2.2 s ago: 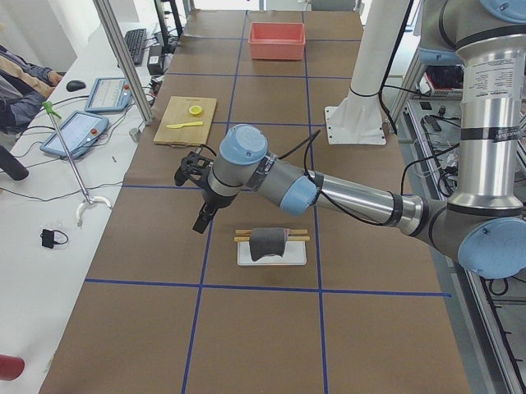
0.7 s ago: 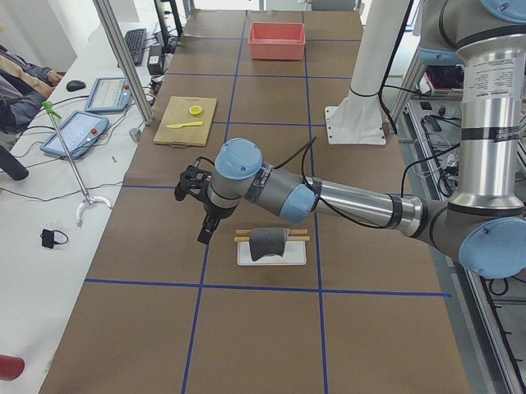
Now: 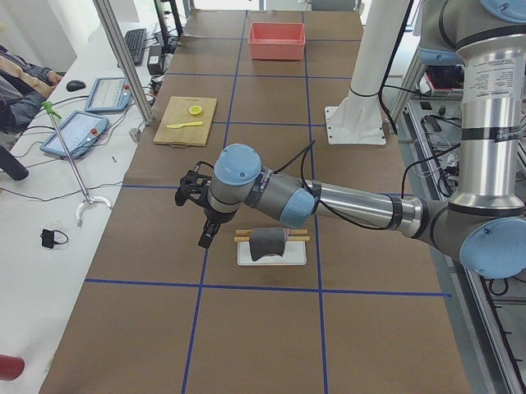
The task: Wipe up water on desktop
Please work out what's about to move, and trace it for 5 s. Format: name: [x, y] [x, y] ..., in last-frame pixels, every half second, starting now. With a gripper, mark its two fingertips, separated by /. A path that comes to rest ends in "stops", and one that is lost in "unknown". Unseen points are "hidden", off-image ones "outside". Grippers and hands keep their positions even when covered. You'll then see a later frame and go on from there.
dark grey cloth: [268, 243] [268, 243] [268, 243] [268, 243] [268, 243] [269, 242] [272, 240] [274, 240] [276, 241] [273, 231] [261, 185]
robot's left gripper: [205, 242]/[217, 215] [212, 251]/[223, 223] [218, 256]/[228, 228] [228, 255]/[231, 227] [247, 257]/[245, 231] [258, 251]/[255, 232] [264, 240]/[263, 234] [268, 238]/[267, 232] [270, 241]/[268, 229] [270, 234]/[270, 233] [269, 202]/[269, 202]
robot's right gripper: [250, 1]/outside [254, 4]/outside [257, 14]/[253, 10] [258, 19]/[255, 15] stops

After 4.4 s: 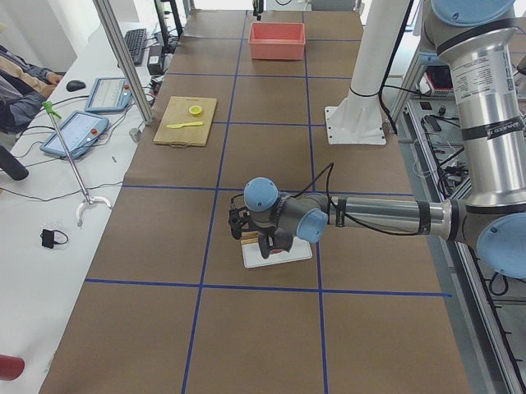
dark grey cloth: [276, 240] [263, 195] [251, 149] [238, 104] [244, 93] [253, 88] [260, 84] [266, 83] [268, 87] [271, 88] [271, 82]
robot's left gripper: [270, 235]/[269, 235] [272, 213]/[272, 212] [241, 146]/[241, 146] [230, 91]/[230, 90] [237, 79]/[237, 79] [246, 74]/[246, 73] [255, 70]/[255, 69] [260, 69]/[260, 69] [261, 70]/[259, 68] [252, 79]/[240, 60] [230, 95]/[218, 73]
robot's right gripper: [259, 21]/[255, 17] [258, 21]/[255, 17] [250, 33]/[248, 28] [254, 57]/[251, 52] [270, 75]/[264, 69] [272, 78]/[265, 72] [273, 82]/[266, 75] [273, 87]/[267, 83] [270, 87]/[270, 86] [272, 91]/[272, 91] [275, 92]/[275, 92]

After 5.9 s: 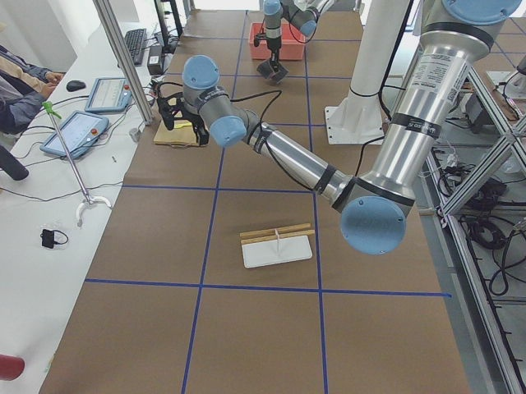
dark grey cloth: [272, 71] [270, 82] [267, 92] [267, 95] [269, 90] [269, 84] [269, 77] [267, 68] [264, 45] [262, 25] [267, 19]
robot's left gripper: [199, 141]/[190, 116] [197, 146]/[189, 121] [196, 148]/[189, 124] [195, 151]/[188, 126] [194, 151]/[188, 126] [194, 153]/[187, 128] [193, 155]/[186, 131] [193, 154]/[187, 130] [193, 156]/[186, 131] [188, 171]/[185, 145] [188, 216]/[192, 189]
robot's right gripper: [276, 72]/[276, 71] [274, 100]/[274, 100] [271, 108]/[272, 108] [269, 81]/[269, 80] [271, 82]/[271, 82] [274, 98]/[274, 98] [272, 85]/[273, 84] [272, 70]/[272, 70] [265, 43]/[266, 42] [265, 23]/[266, 23] [273, 17]/[273, 17]

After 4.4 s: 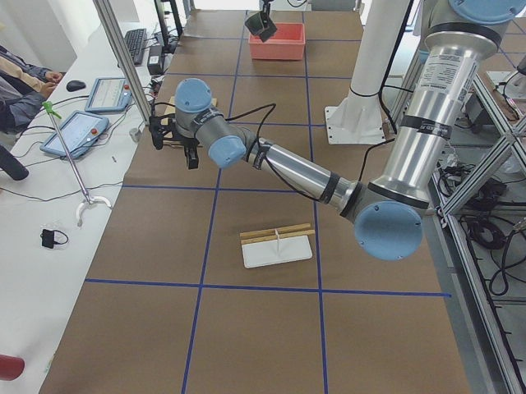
dark grey cloth: [261, 26] [266, 20] [270, 25] [270, 43] stops
robot's left gripper: [189, 165]/[185, 140] [187, 207]/[189, 180] [199, 232]/[204, 205] [212, 251]/[219, 223] [223, 261]/[229, 232] [223, 258]/[227, 230] [223, 254]/[227, 226] [226, 254]/[231, 226] [234, 255]/[239, 227] [245, 256]/[249, 229] [248, 256]/[253, 229]
robot's right gripper: [265, 27]/[265, 27] [272, 17]/[272, 17] [274, 18]/[274, 17] [274, 19]/[274, 15] [273, 19]/[273, 12] [272, 18]/[271, 12] [269, 23]/[268, 17] [264, 25]/[262, 19] [262, 29]/[260, 23] stops

